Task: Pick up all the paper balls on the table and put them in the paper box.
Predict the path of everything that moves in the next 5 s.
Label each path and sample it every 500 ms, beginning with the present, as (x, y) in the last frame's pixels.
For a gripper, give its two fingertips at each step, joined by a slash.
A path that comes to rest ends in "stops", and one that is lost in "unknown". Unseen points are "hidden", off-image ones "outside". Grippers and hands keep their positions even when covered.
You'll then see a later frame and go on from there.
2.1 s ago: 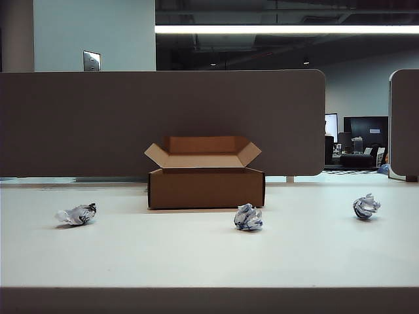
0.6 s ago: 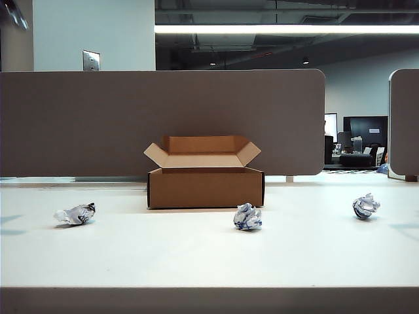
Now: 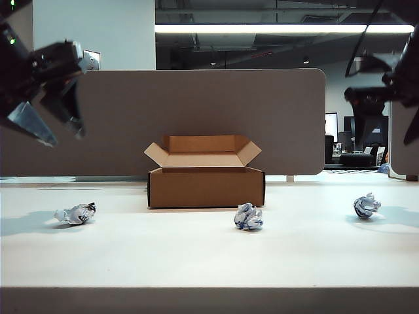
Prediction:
crumpled paper ball with black marks: (76, 215) (76, 215) (76, 215) (76, 215) (76, 215) (78, 214) (82, 213) (88, 198) (131, 116) hidden hidden
crumpled paper ball with blue marks: (367, 206) (367, 206) (367, 206) (367, 206) (367, 206) (370, 206) (376, 206) (371, 199) (317, 149) (252, 137) hidden
robot's left gripper: (54, 142)/(84, 135) (62, 179)/(89, 174) (64, 207)/(96, 212) (63, 207)/(94, 213) (61, 211)/(93, 217) (66, 219)/(90, 223) (73, 220)/(87, 222) (80, 209)/(92, 210) (126, 118)/(137, 116) (166, 124)/(184, 111) (166, 115)/(184, 101)
robot's right gripper: (360, 143)/(407, 140) (359, 181)/(407, 181) (358, 182)/(407, 181) (358, 186)/(407, 188) (352, 212)/(403, 216) (360, 214)/(390, 216) (368, 216)/(382, 217) (363, 208)/(377, 209) (322, 158)/(331, 160) (225, 113)/(244, 121) (224, 112)/(254, 126)

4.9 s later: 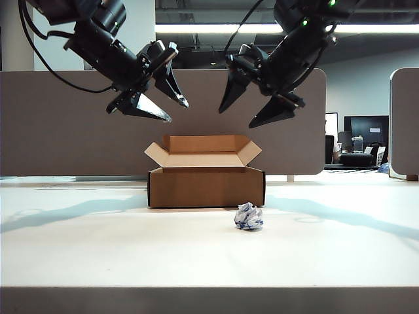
crumpled paper ball with blue marks: (248, 217) (248, 217) (248, 217) (248, 217) (248, 217) (253, 217) (233, 169) (211, 105) hidden hidden hidden
robot's left gripper: (170, 119)/(188, 105) (126, 94)/(147, 82) (63, 108)/(84, 98) (7, 76)/(28, 63) outside outside outside outside outside outside/(6, 15) outside
robot's right gripper: (220, 112)/(250, 127) (249, 131)/(285, 144) (235, 151)/(273, 152) (245, 192)/(284, 188) (232, 216)/(272, 213) (244, 231)/(267, 228) (241, 220)/(253, 218) (207, 109)/(218, 109) (200, 137)/(231, 135) (217, 58)/(243, 62) outside

